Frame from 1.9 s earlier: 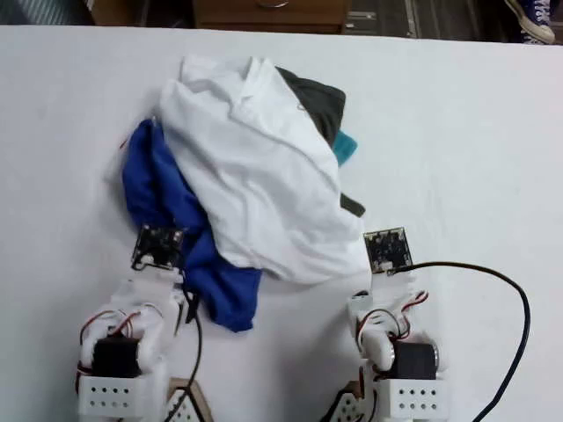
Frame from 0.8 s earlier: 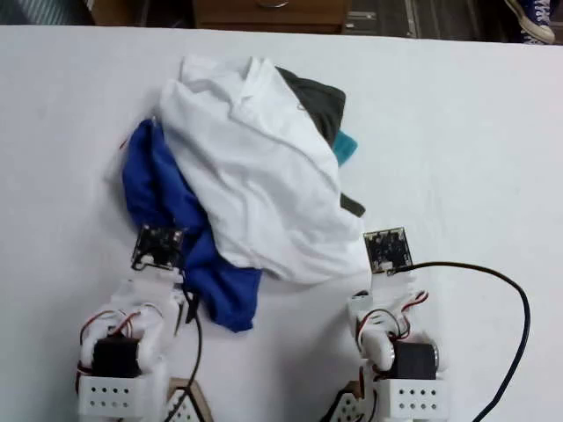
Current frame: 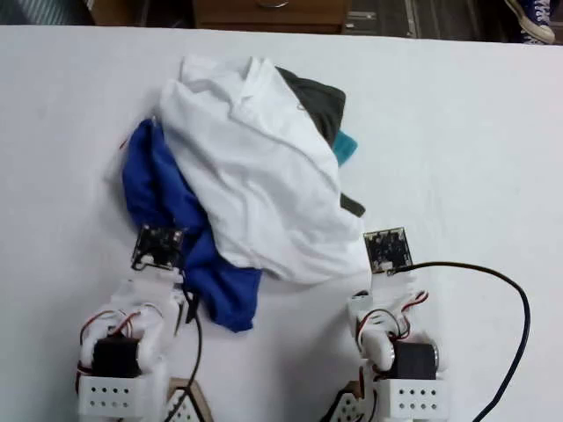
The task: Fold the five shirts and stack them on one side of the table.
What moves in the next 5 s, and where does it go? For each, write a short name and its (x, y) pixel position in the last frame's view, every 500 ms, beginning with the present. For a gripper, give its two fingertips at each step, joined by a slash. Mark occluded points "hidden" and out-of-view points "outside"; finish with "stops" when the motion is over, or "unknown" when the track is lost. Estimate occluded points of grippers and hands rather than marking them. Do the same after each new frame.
royal blue shirt: (186, 229) (186, 229) (186, 229) (186, 229) (186, 229) (191, 234) (198, 244) (206, 256) (213, 266) stops
left gripper: (160, 248)/(171, 250) (160, 248)/(171, 250) (160, 248)/(171, 250) (160, 248)/(171, 250) (163, 248)/(174, 250) (200, 265)/(210, 270) (196, 258)/(218, 264) (151, 226)/(194, 232) (119, 192)/(178, 198) (141, 151)/(195, 158) (172, 167)/(220, 177)
right gripper: (375, 255)/(385, 253) (375, 255)/(385, 253) (375, 255)/(385, 253) (370, 247)/(402, 241) (382, 237)/(440, 224) (397, 220)/(444, 206) (402, 213)/(435, 200) (401, 217)/(433, 203) stops

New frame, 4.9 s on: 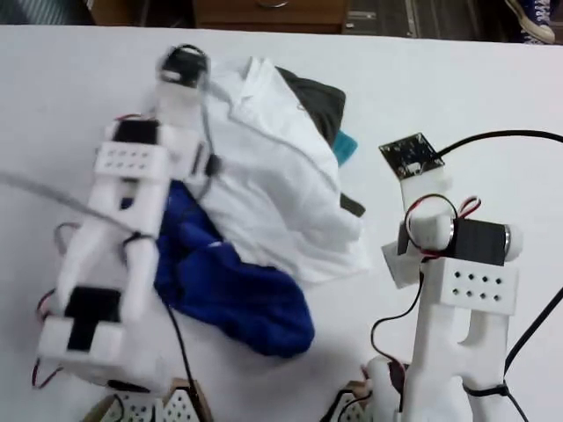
white shirt: (259, 174) (259, 176) (227, 164) (156, 162) (85, 161) (34, 161) (15, 164) (5, 165) hidden hidden hidden
royal blue shirt: (213, 266) (213, 266) (195, 253) (156, 246) (117, 240) (92, 237) stops
dark olive shirt: (310, 132) (310, 132) (299, 141) (205, 151) (111, 161) (51, 168) (32, 173) (12, 179) hidden hidden hidden
red shirt: hidden hidden hidden hidden hidden (170, 123) (159, 127) (141, 132) hidden hidden hidden
teal shirt: (289, 164) (289, 164) (281, 166) (268, 166) (254, 167) (246, 167) (244, 168) (239, 169) stops
left gripper: (164, 162)/(216, 169) (204, 189)/(234, 209) (174, 183)/(186, 189) (121, 163)/(146, 164) (67, 144)/(105, 140) (80, 140)/(118, 137) (121, 152)/(140, 154) (81, 153)/(91, 153) outside outside (60, 220)/(102, 216)

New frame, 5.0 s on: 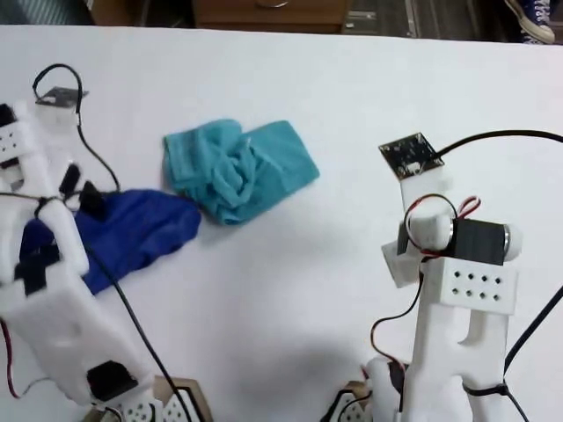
royal blue shirt: (90, 238) (90, 240) (35, 218) (29, 228) (23, 238) (27, 244) (35, 245) stops
teal shirt: (238, 170) (238, 170) (238, 170) (238, 170) (238, 170) (238, 170) (238, 170) (237, 168) (235, 166) (234, 160) (248, 202)
left gripper: (60, 220)/(102, 216) (107, 243)/(119, 246) (4, 236)/(14, 234) (2, 217)/(24, 211) (1, 198)/(34, 189) (71, 179)/(115, 176) (47, 198)/(88, 189) (3, 209)/(40, 194) (1, 202)/(38, 188) (12, 193)/(52, 180) (47, 189)/(91, 180)
right gripper: (399, 220)/(431, 206) (399, 220)/(431, 206) (399, 220)/(431, 206) (396, 220)/(427, 206) (392, 221)/(424, 206) (367, 215)/(399, 196) (273, 204)/(301, 179) (220, 187)/(240, 166) (219, 168)/(233, 155) (219, 147)/(227, 140) (252, 164)/(260, 157)

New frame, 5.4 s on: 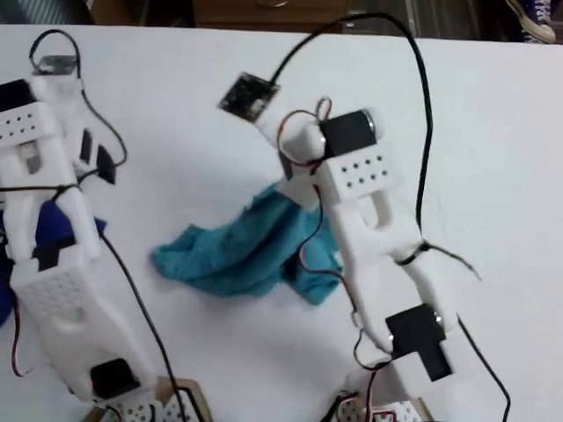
teal shirt: (262, 248) (263, 248) (263, 250) (261, 248) (263, 242) (271, 229) (281, 222) (289, 219) (285, 215) (272, 210) (267, 207)
left gripper: (70, 190)/(114, 183) (116, 210)/(158, 210) (140, 221)/(182, 226) (143, 222)/(186, 227) (143, 222)/(186, 227) (144, 222)/(187, 228) (159, 228)/(200, 237) (182, 236)/(220, 252) (160, 224)/(198, 237) (107, 199)/(148, 203) (114, 200)/(155, 204)
right gripper: (285, 188)/(293, 181) (278, 197)/(287, 189) (271, 211)/(283, 200) (268, 211)/(279, 202) (281, 193)/(289, 186) (314, 162)/(322, 155) (352, 146)/(361, 139) (390, 140)/(399, 133) (396, 151)/(409, 141) (379, 174)/(401, 158) (357, 184)/(382, 167)

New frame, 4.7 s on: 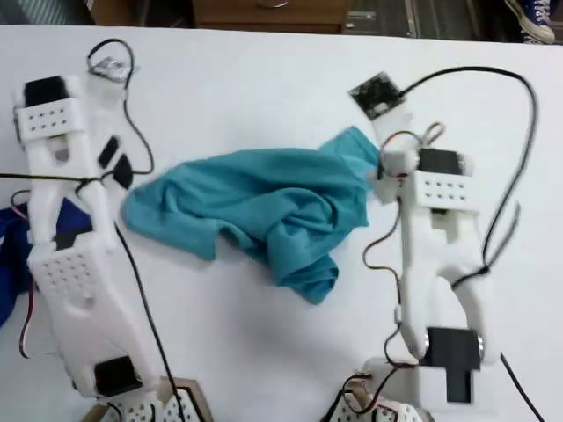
teal shirt: (267, 207) (267, 207) (267, 207) (271, 207) (280, 201) (260, 195) (252, 193) (252, 193) (252, 189) stops
left gripper: (86, 188)/(128, 189) (132, 207)/(172, 215) (171, 237)/(205, 255) (186, 260)/(211, 280) (159, 189)/(169, 194) (108, 181)/(121, 185) (91, 207)/(117, 213) (90, 219)/(125, 226) (84, 213)/(120, 217) (89, 208)/(126, 212) (102, 204)/(140, 210)
right gripper: (373, 183)/(398, 165) (347, 185)/(371, 169) (362, 199)/(380, 185) (375, 185)/(384, 178) (391, 186)/(399, 179) (369, 202)/(391, 186) (288, 255)/(310, 235) (253, 272)/(271, 254) (258, 244)/(270, 232) (262, 235)/(273, 224) (264, 239)/(277, 225)

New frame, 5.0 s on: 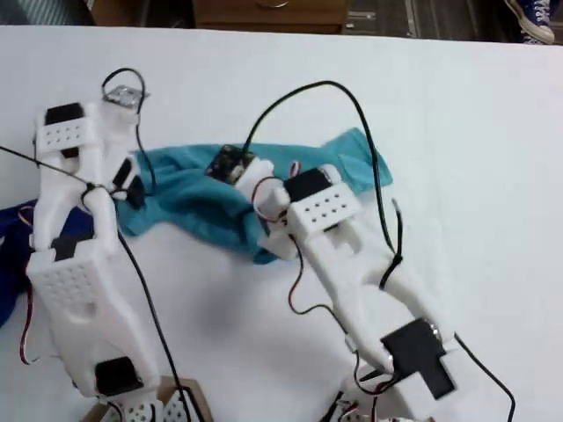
left gripper: (102, 204)/(140, 210) (101, 215)/(138, 222) stops
right gripper: (264, 239)/(277, 225) (260, 234)/(271, 224) (329, 172)/(346, 159) (293, 232)/(306, 212) (266, 283)/(271, 273) (273, 251)/(279, 243) (294, 197)/(304, 187) (291, 246)/(293, 222) (282, 248)/(284, 226) (279, 225)/(281, 210) (277, 207)/(280, 197)

